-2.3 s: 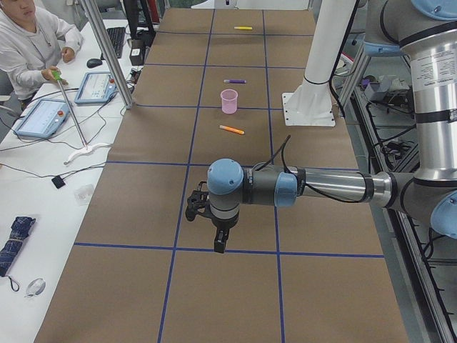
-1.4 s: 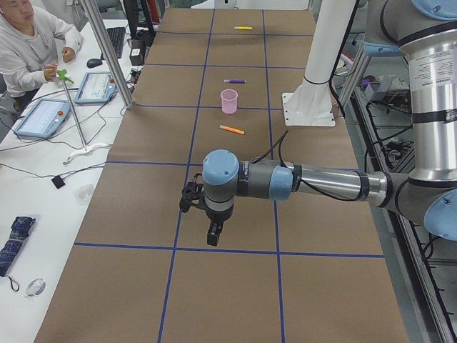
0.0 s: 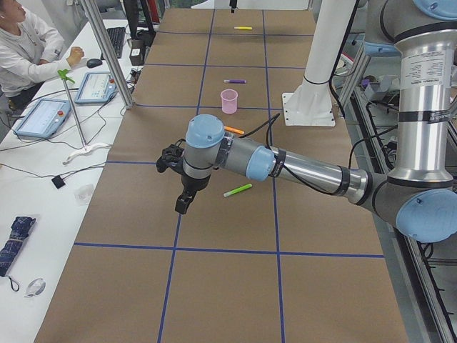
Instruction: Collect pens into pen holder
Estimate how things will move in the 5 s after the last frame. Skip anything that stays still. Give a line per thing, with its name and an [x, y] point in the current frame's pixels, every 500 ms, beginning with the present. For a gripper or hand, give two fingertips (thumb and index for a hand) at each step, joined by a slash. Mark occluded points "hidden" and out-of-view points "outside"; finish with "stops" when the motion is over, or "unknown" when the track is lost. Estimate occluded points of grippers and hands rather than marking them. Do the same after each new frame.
yellow pen: [243, 28] [243, 28] [243, 28] [243, 28] [243, 28] [243, 28] [239, 28] [225, 28] [216, 35] [214, 49] [213, 63]
robot's left gripper: [183, 212]/[197, 191] [181, 210]/[196, 189] [180, 209]/[195, 189] [181, 210]/[195, 189] [181, 210]/[196, 190] [181, 211]/[196, 190] [181, 211]/[196, 190] [180, 208]/[195, 188] [180, 191]/[197, 173] [187, 175]/[205, 160] [192, 168]/[209, 152]
robot's right gripper: [233, 14]/[231, 8] [241, 22]/[240, 17] [242, 26]/[242, 21] [242, 29]/[241, 25] [242, 30]/[242, 27] [243, 30]/[243, 28] [241, 29]/[241, 28] [226, 29]/[226, 28] [212, 34]/[211, 33] [204, 39]/[202, 39] [214, 64]/[212, 63]

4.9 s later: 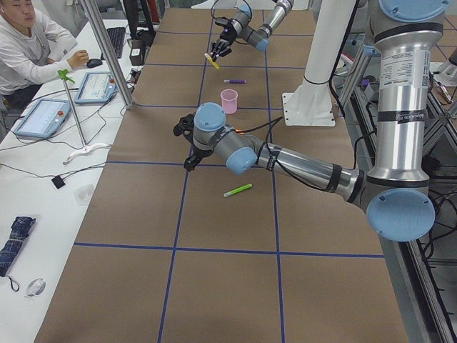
yellow pen: [212, 61] [217, 78] [222, 88] [226, 96] [229, 102] stops
hand on the right: [49, 60]/[48, 64] [49, 60]/[48, 64] [34, 55]/[32, 59] [18, 50]/[13, 54] [7, 46]/[1, 50] [7, 45]/[1, 49] [7, 45]/[1, 49] [7, 45]/[1, 49] [8, 47]/[1, 52] [13, 52]/[5, 56] [21, 57]/[13, 60]
robot's left gripper: [192, 168]/[208, 153] [194, 168]/[209, 152] [194, 168]/[210, 152] [194, 168]/[209, 152] [197, 175]/[208, 156] [206, 180]/[209, 161] [221, 189]/[220, 171] [230, 193]/[227, 177] [232, 196]/[230, 186] [233, 195]/[231, 189] [233, 196]/[232, 190]
robot's right gripper: [212, 62]/[210, 61] [218, 79]/[216, 78] [224, 87]/[220, 85] [231, 87]/[220, 82] [220, 80]/[212, 75] [204, 61]/[202, 55] [199, 36]/[198, 30] [202, 30]/[201, 23] stops

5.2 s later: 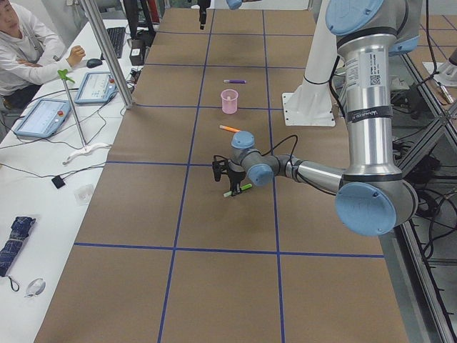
green pen: [238, 190] [238, 191] [229, 166] [218, 138] [214, 109] [221, 82] [221, 80] [223, 85] [226, 93] hidden hidden
robot's left gripper: [233, 196]/[232, 190] [234, 195]/[233, 191] [234, 191]/[233, 188] [220, 161]/[220, 158] [208, 108]/[209, 105] [218, 79]/[220, 76] [216, 79]/[218, 77] [219, 83]/[221, 81] [222, 83]/[224, 81] [219, 85]/[228, 77] [215, 87]/[226, 76]

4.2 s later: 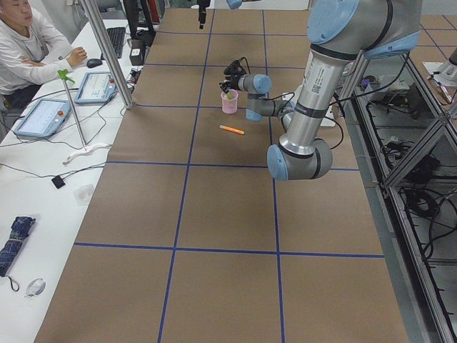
robot's left gripper: [221, 84]/[225, 79] [218, 85]/[229, 74] [210, 94]/[221, 83] [205, 119]/[215, 107] [211, 133]/[217, 120] [222, 131]/[228, 119] [230, 131]/[234, 122] [231, 130]/[233, 126] stops

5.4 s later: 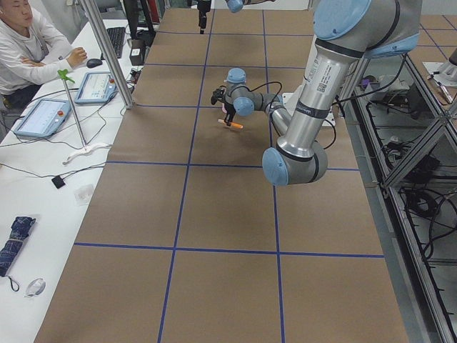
orange pen: [230, 124] [221, 96] [222, 81] [224, 81] [226, 87] [228, 93] [231, 98] stops
robot's left gripper: [228, 125]/[230, 122] [219, 99]/[220, 96] [219, 80]/[221, 77] [222, 76]/[224, 74] [221, 79]/[223, 78] [220, 81]/[223, 79] [217, 82]/[228, 73] [217, 86]/[228, 76] [214, 104]/[223, 92] [214, 107]/[222, 95] [212, 107]/[219, 95]
robot's right gripper: [202, 35]/[201, 28] [202, 35]/[201, 28] [202, 35]/[201, 28] [202, 35]/[201, 28] [202, 35]/[201, 28] [202, 35]/[201, 28] [202, 35]/[201, 28] [203, 37]/[202, 30] [208, 48]/[208, 41] [218, 66]/[218, 58] [224, 75]/[225, 66]

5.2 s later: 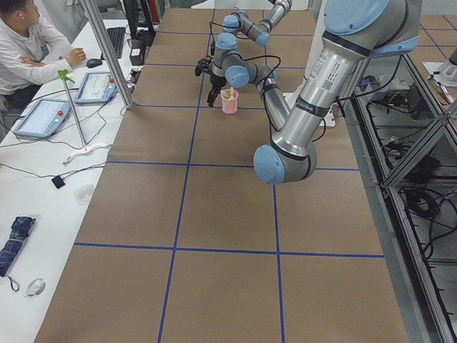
hand on the right: [29, 59]/[20, 57] [29, 59]/[20, 57] [29, 59]/[20, 57] [29, 59]/[20, 57] [29, 59]/[20, 57] [29, 59]/[20, 57] [29, 50]/[21, 50] [29, 36]/[22, 39] [31, 26]/[26, 26] [35, 17]/[32, 12] [38, 12]/[36, 3]
robot's left gripper: [211, 107]/[218, 94] [210, 106]/[217, 94] [210, 106]/[217, 94] [211, 106]/[218, 94] [211, 106]/[218, 95] [211, 106]/[218, 95] [211, 106]/[218, 95] [211, 107]/[218, 95] [212, 108]/[219, 96] [208, 120]/[220, 111] [203, 135]/[218, 126]
robot's right gripper: [226, 78]/[227, 69] [231, 82]/[231, 75] [233, 83]/[233, 78] [233, 83]/[233, 79] [235, 84]/[235, 80] [236, 84]/[236, 81] [236, 84]/[236, 82] [233, 82]/[233, 80] [221, 75]/[221, 74] [215, 72]/[215, 71] [222, 77]/[221, 76]

